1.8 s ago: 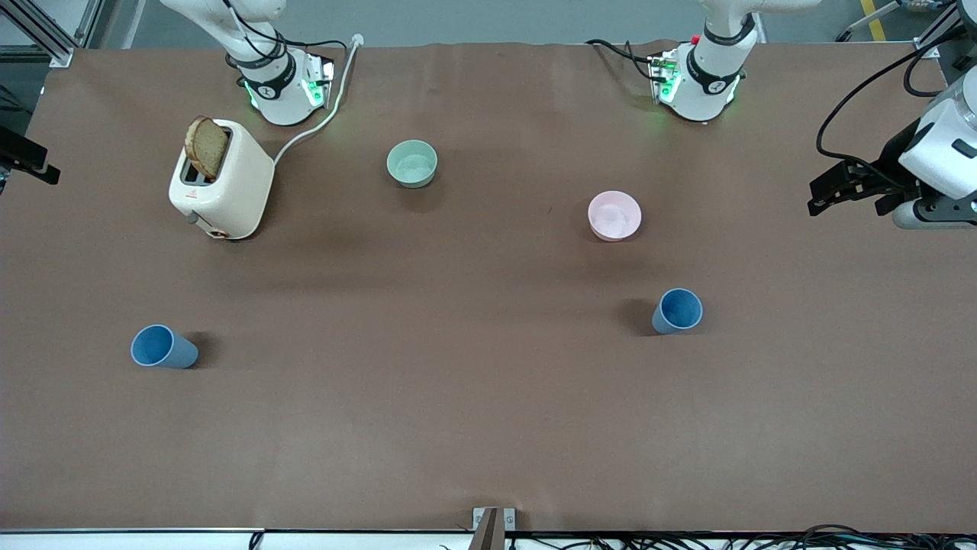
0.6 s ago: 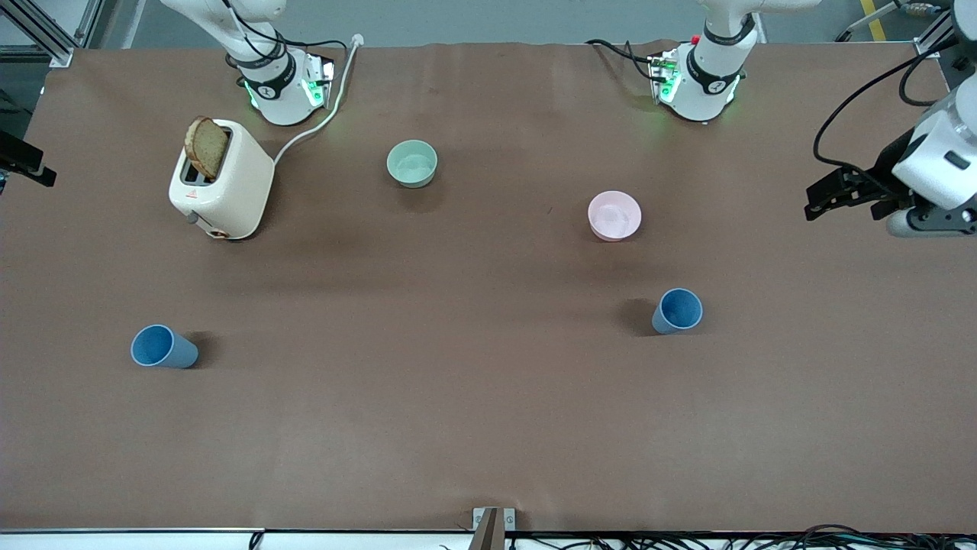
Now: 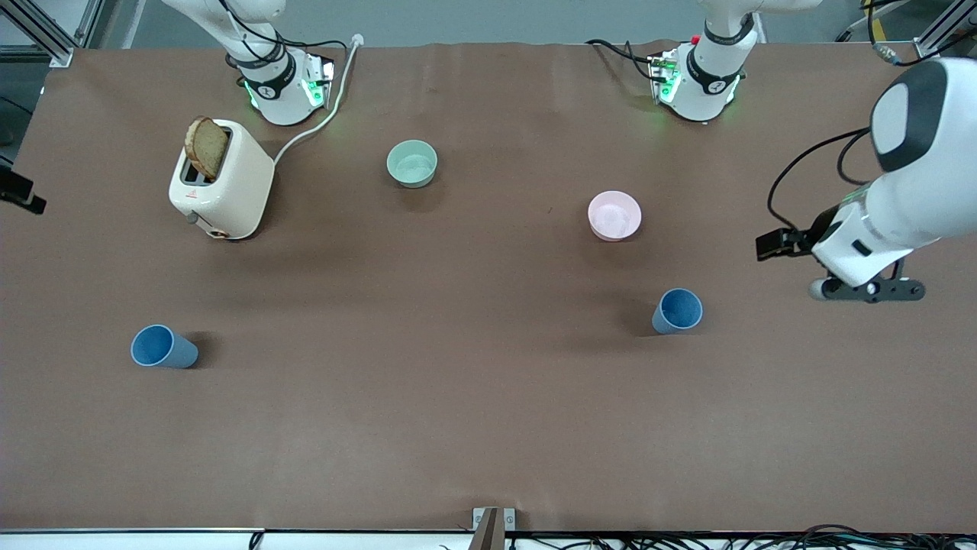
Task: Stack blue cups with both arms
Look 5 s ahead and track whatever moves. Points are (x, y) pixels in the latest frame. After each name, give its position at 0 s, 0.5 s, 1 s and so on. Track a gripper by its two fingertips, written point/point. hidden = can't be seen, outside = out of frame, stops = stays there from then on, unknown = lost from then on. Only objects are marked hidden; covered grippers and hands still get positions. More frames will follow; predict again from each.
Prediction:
blue cup: (163, 347) (163, 347) (163, 347) (163, 347) (164, 347) (167, 344) (148, 329) (119, 302) (71, 236) (75, 206) (103, 200)
blue cup: (676, 312) (676, 312) (676, 312) (676, 312) (673, 311) (621, 304) hidden hidden (467, 257) stops
robot's left gripper: (762, 255)/(816, 255) (726, 284)/(775, 285) (688, 299)/(732, 303) (675, 309)/(716, 313) (685, 307)/(699, 308) (660, 313)/(662, 313) (513, 274)/(514, 275) (486, 260)/(488, 261) (480, 254)/(489, 262) (467, 247)/(498, 275) (559, 294)/(606, 318)
robot's right gripper: outside/(40, 207) (31, 289)/(86, 291) (81, 329)/(127, 330) (112, 340)/(149, 341) (139, 340)/(152, 341) (145, 341)/(147, 341) (137, 336)/(139, 336) (92, 300)/(95, 300) (33, 227)/(36, 227) (45, 193)/(48, 193) (71, 194)/(74, 194)

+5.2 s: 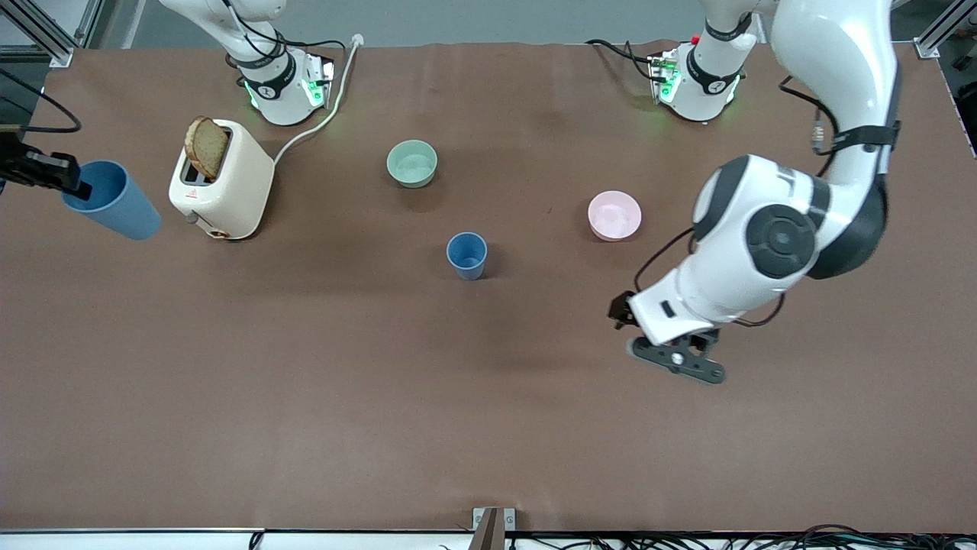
blue cup: (113, 200) (229, 210) (350, 220) (409, 231) (439, 243) (466, 254) stops
robot's left gripper: (620, 324)/(671, 342) (748, 317)/(806, 319) (879, 266)/(944, 258) (875, 243)/(937, 236) (855, 237)/(915, 230) (855, 236)/(915, 230) (845, 236)/(905, 231) (845, 236)/(905, 231) (840, 235)/(903, 231) (829, 233)/(893, 231) (833, 230)/(899, 228)
robot's right gripper: (85, 192)/(88, 193) (198, 200)/(202, 200) (333, 213)/(336, 213) (426, 214)/(428, 214) (447, 225)/(449, 225) (443, 224)/(458, 228) (372, 222)/(419, 230) (177, 220)/(229, 228) (50, 191)/(112, 199) (16, 183)/(81, 188) (6, 182)/(71, 188)

